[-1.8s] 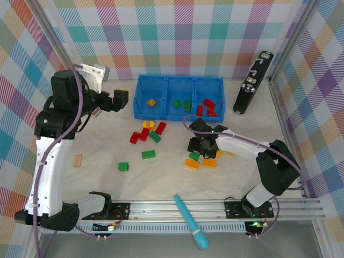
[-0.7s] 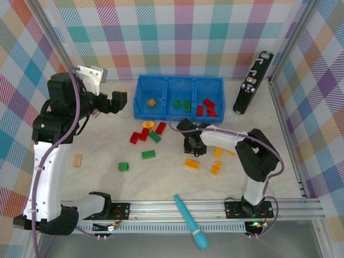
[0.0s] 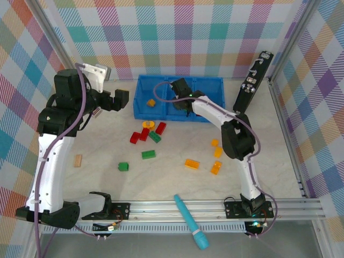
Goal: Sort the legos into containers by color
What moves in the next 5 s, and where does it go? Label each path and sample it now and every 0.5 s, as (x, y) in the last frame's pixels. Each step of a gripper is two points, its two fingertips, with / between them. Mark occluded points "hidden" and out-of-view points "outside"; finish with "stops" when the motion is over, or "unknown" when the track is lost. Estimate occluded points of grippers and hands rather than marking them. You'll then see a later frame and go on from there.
long orange lego brick: (192, 164) (192, 164) (192, 164) hidden hidden hidden hidden hidden hidden hidden (153, 111)
robot's right gripper: (178, 102)/(184, 99) (175, 101)/(185, 96) (176, 109)/(188, 101) (189, 163)/(198, 148) (188, 174)/(193, 157) (187, 173)/(191, 159) (186, 158)/(188, 153) (160, 100)/(163, 95) (146, 97)/(149, 92) (145, 103)/(149, 94) (159, 102)/(166, 90)

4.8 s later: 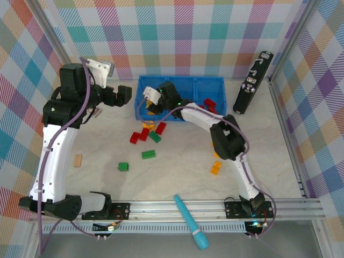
square yellow lego brick: hidden hidden hidden (232, 150) (233, 150) (234, 150) hidden hidden hidden (160, 92) (160, 92)
robot's right gripper: (149, 105)/(154, 95) (190, 113)/(202, 106) (231, 143)/(246, 147) (227, 143)/(241, 150) (227, 146)/(238, 152) (230, 128)/(237, 132) (181, 76)/(189, 76) (151, 94)/(156, 91) (149, 97)/(158, 91) (187, 101)/(200, 95) (212, 130)/(225, 135)

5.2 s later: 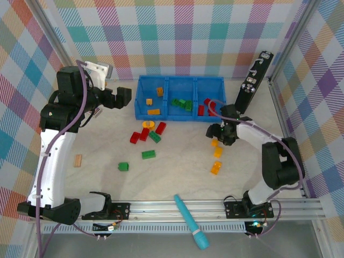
small orange lego brick: (214, 142) (215, 143) hidden hidden hidden (151, 108) stops
yellow lego brick: (218, 152) (218, 152) (218, 152) (218, 152) (218, 152) hidden (218, 152) (218, 152) (218, 152) (212, 134) (203, 104)
robot's right gripper: (210, 135)/(222, 140) (211, 140)/(220, 144) (214, 129)/(219, 131) (164, 76)/(169, 74) (147, 97)/(151, 93) (145, 99)/(151, 94) (168, 95)/(178, 89) (219, 141)/(232, 145) (213, 149)/(226, 155) (215, 149)/(221, 151) (204, 108)/(210, 108)

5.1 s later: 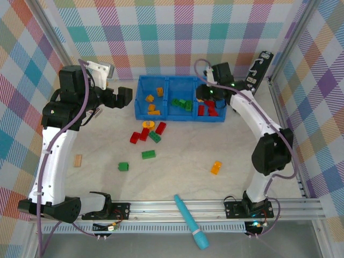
long orange lego brick: (216, 168) (216, 168) (216, 168) (216, 168) (216, 168) (216, 168) (216, 168) (216, 168) (216, 168) (218, 169) (184, 116)
yellow lego brick: (201, 98) hidden hidden hidden hidden (151, 103) stops
robot's right gripper: (198, 95)/(203, 95) (155, 91)/(159, 88) (148, 104)/(151, 100) (147, 105)/(152, 98) (153, 101)/(159, 93) (204, 115)/(216, 111) (219, 149)/(233, 154) (213, 156)/(226, 164) (211, 163)/(223, 170) (214, 168)/(220, 170) (188, 106)/(194, 106)

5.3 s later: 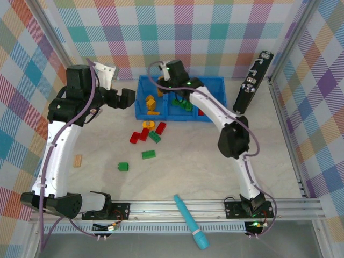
long orange lego brick: (162, 81) (146, 98) (147, 107) (147, 111) (147, 111) (147, 111) (147, 111) (147, 111) (147, 111) hidden hidden
robot's left gripper: (113, 86)/(133, 93) (113, 87)/(134, 93) (114, 88)/(134, 94) (115, 120)/(134, 118) (121, 135)/(139, 132) (134, 149)/(153, 148) (142, 150)/(159, 149) (144, 152)/(158, 151) (146, 153)/(157, 151) (166, 113)/(178, 112) (176, 105)/(187, 104)
robot's right gripper: (160, 84)/(165, 82) (144, 102)/(148, 98) (143, 104)/(150, 97) (149, 92)/(163, 78) (169, 86)/(188, 74) (188, 105)/(208, 92) (196, 124)/(215, 112) (197, 123)/(216, 112) (198, 123)/(217, 111) (201, 132)/(221, 124) (204, 142)/(223, 137)

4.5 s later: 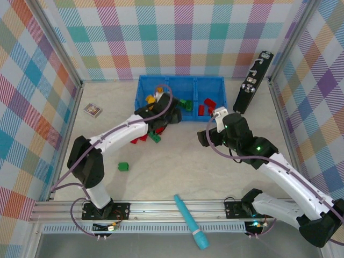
robot's left gripper: (165, 116)/(176, 115) (177, 105)/(187, 104) (176, 100)/(189, 99) (149, 95)/(165, 92) (144, 130)/(157, 126) (150, 137)/(161, 132) (150, 141)/(161, 137) (150, 140)/(157, 138) (152, 140)/(157, 138) (166, 109)/(172, 107) (181, 103)/(187, 102)
robot's right gripper: (201, 132)/(221, 123) (204, 142)/(223, 137) (204, 145)/(223, 141) (201, 143)/(219, 139) (200, 143)/(218, 138) (201, 142)/(219, 137) (200, 142)/(219, 137) (200, 142)/(218, 137) (200, 142)/(218, 137) stops

